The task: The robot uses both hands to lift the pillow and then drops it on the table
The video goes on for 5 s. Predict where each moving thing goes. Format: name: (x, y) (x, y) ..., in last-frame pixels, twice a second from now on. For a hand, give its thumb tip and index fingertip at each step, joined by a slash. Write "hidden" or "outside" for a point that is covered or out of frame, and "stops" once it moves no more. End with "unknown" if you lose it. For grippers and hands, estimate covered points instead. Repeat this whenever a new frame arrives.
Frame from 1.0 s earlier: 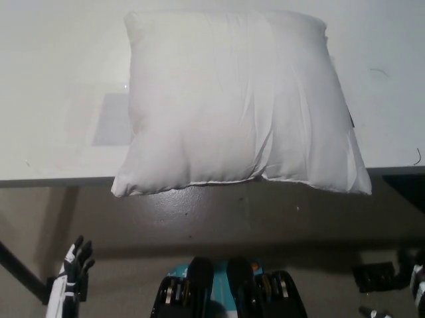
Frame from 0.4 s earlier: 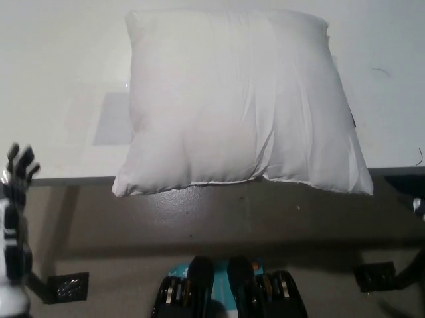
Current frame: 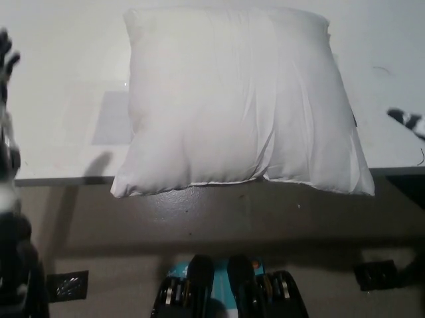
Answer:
white pillow: (238, 101) (238, 101) (238, 101) (238, 101) (240, 100) (251, 94) (250, 89) (245, 87) (250, 71) (266, 23) (271, 10)
left hand: (1, 74)/(4, 29) (25, 19)/(22, 0) (80, 54)/(80, 44) (103, 80)/(103, 80) (120, 82)/(118, 85) (163, 77)/(158, 83) (167, 76)/(159, 82) (161, 74)/(155, 81) (159, 65)/(153, 72) outside outside
right hand: (388, 112)/(424, 43) (350, 71)/(406, 0) (326, 78)/(371, 21) (320, 88)/(359, 67) (320, 91)/(357, 76) (327, 87)/(355, 74) (321, 79)/(347, 67) (312, 74)/(336, 65) (322, 56)/(347, 49) (351, 7)/(380, 0) outside

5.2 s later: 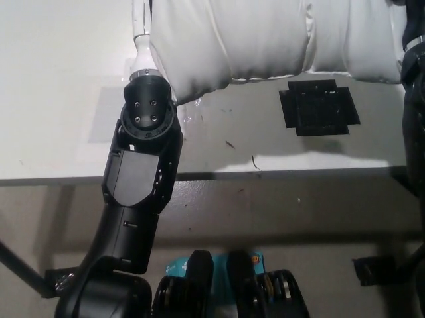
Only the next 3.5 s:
white pillow: (272, 5) (252, 46) (232, 92) (232, 99) (231, 102) stops
left hand: outside (151, 9)/(143, 10) (140, 72)/(138, 77) (138, 102)/(136, 106) (114, 130)/(116, 118) (79, 199)/(84, 170) (81, 254)/(83, 229) (73, 252)/(74, 229)
right hand: outside (330, 26)/(360, 8) (267, 95)/(304, 60) (277, 117)/(314, 75) (333, 163)/(368, 110) outside outside outside

